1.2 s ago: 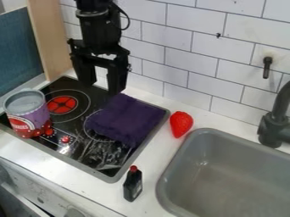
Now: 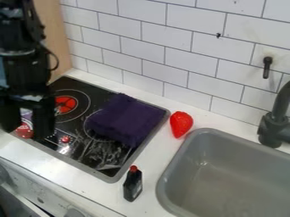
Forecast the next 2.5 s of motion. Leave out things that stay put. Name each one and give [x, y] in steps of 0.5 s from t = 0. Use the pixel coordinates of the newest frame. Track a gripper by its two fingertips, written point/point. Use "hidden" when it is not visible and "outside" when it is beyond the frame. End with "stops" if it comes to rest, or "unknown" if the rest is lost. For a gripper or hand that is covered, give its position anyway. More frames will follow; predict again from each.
purple and red can: [28, 113] [28, 113] [29, 113] [37, 104] [50, 93] [54, 87]
black robot gripper: [10, 131]/[43, 138] [0, 136]/[29, 143] [3, 134]/[29, 141] [14, 128]/[38, 131] [26, 111]/[49, 113] [31, 102]/[54, 102]

